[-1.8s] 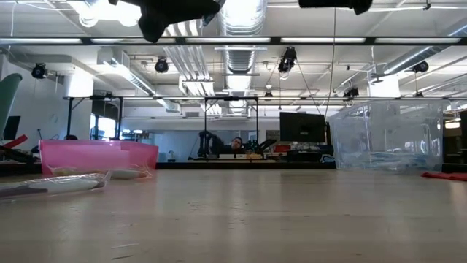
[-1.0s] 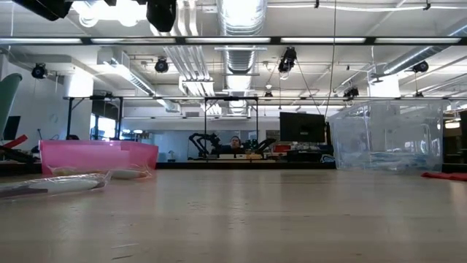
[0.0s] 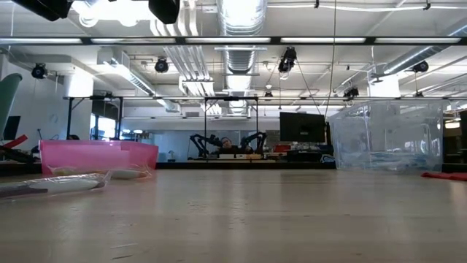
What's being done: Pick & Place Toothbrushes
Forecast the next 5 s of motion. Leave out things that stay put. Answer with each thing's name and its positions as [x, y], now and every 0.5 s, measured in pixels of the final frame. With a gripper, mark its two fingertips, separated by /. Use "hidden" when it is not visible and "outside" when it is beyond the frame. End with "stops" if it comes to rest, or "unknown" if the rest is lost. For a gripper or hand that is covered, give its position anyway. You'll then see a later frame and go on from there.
blue wrapped toothbrush: hidden hidden hidden hidden hidden [314, 32] [341, 59] [364, 79] [381, 100] [391, 114] [394, 124]
robot's right gripper: outside outside outside outside outside [307, 27]/[308, 28] [338, 71]/[339, 70] [362, 82]/[363, 82] [378, 106]/[379, 106] [384, 122]/[385, 121] [386, 122]/[388, 120]

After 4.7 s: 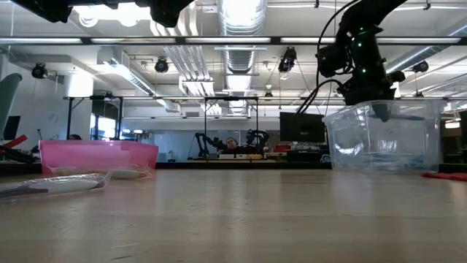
blue wrapped toothbrush: [394, 115] [394, 129] [393, 143] [393, 157] stops
gray and white wrapped toothbrush: [42, 187] [42, 187] [42, 187] [42, 187] [42, 187] [42, 187] [42, 187] [42, 187] [49, 187] [57, 187] [65, 186]
robot's left gripper: outside outside outside outside outside [185, 44]/[186, 30] [126, 73]/[130, 57] [81, 127]/[94, 126] [73, 145]/[84, 152] [74, 184]/[80, 197] [96, 193]/[97, 195]
robot's right gripper: [387, 122]/[387, 122] [385, 122]/[389, 120] [384, 123]/[390, 119] [380, 108]/[387, 105] [330, 66]/[334, 68] [297, 45]/[298, 46] [296, 54]/[296, 56] [296, 53]/[297, 56] [297, 59]/[298, 62] [298, 64]/[299, 67] [298, 65]/[299, 67]

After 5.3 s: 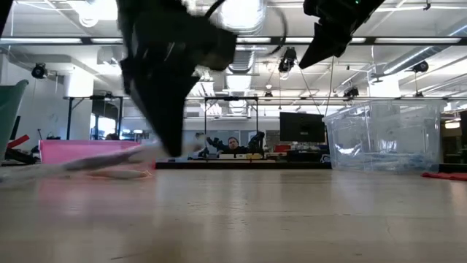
gray and white wrapped toothbrush: [100, 161] [223, 76] [251, 49] [271, 36] [294, 20] [303, 16] [307, 15] [317, 20] [340, 30] [362, 40] [376, 47]
robot's left gripper: [166, 158]/[167, 158] [265, 37]/[265, 37] [272, 40]/[270, 42] [281, 52]/[279, 54] [300, 24]/[298, 27] [306, 26]/[304, 29] [313, 16]/[310, 19] [313, 22]/[308, 27] [310, 13]/[304, 29] [286, 10]/[284, 5] outside
robot's right gripper: [300, 67]/[300, 68] [332, 82]/[332, 83] [321, 43]/[321, 48] [298, 2]/[297, 15] outside/[288, 15] outside/[286, 15] [285, 0]/[285, 9] [286, 5]/[286, 9] [298, 28]/[298, 30] [324, 38]/[324, 40] [371, 43]/[372, 45]

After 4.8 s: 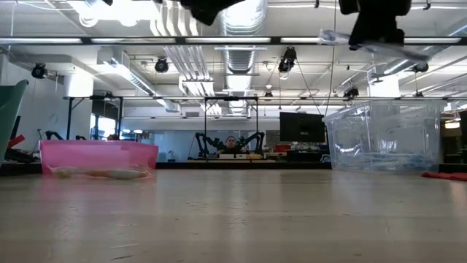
robot's left gripper: outside outside outside outside outside outside outside outside outside [198, 58]/[192, 53] [127, 104]/[119, 103]
robot's right gripper: [351, 47]/[351, 48] [399, 32]/[399, 34] outside outside outside outside outside outside outside/[466, 6] [361, 40]/[363, 42] [339, 57]/[342, 61]

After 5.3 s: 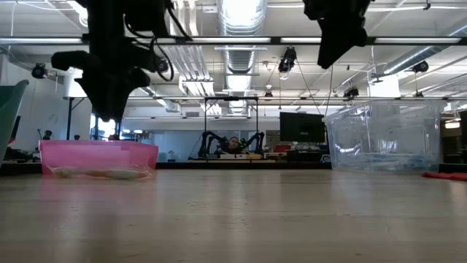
orange and white wrapped toothbrush: [101, 173] [101, 173] [102, 173] [105, 173] [147, 153] [220, 93] [255, 48] [268, 30] [273, 27] [276, 26] [281, 24]
robot's left gripper: [117, 119]/[107, 119] [105, 137]/[88, 137] [106, 161]/[88, 163] [100, 175]/[89, 177] [138, 158]/[136, 159] [219, 96]/[219, 97] [253, 47]/[253, 48] [270, 25]/[269, 27] [275, 19]/[275, 20] stops
robot's right gripper: [322, 65]/[326, 68] [305, 68]/[310, 71] [303, 67]/[307, 70] [304, 68]/[306, 69] [310, 69]/[310, 70] [332, 64]/[335, 66] [311, 39]/[313, 50] [304, 24]/[303, 42] [293, 23]/[291, 44] [277, 25]/[276, 44] [277, 32]/[277, 34]

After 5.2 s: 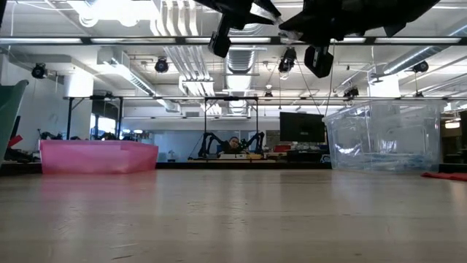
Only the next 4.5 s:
orange and white wrapped toothbrush: [282, 23] [295, 22] [304, 19] [302, 15] [296, 16] [289, 16] [289, 16] [284, 19] [258, 34] [233, 48]
robot's left gripper: [276, 16]/[274, 23] [248, 39]/[246, 45] [254, 26]/[255, 17] [254, 16]/[255, 8] [264, 4]/outside [280, 1]/outside [289, 0]/outside outside [291, 1]/outside [253, 41]/[254, 40]
robot's right gripper: [279, 29]/[279, 31] [309, 37]/[308, 38] [299, 43]/[299, 44] [297, 37]/[297, 38] [287, 33]/[287, 34] [284, 33]/[284, 34] [283, 34]/[283, 35] [283, 34]/[283, 35] [283, 34]/[283, 38] [288, 51]/[288, 61]

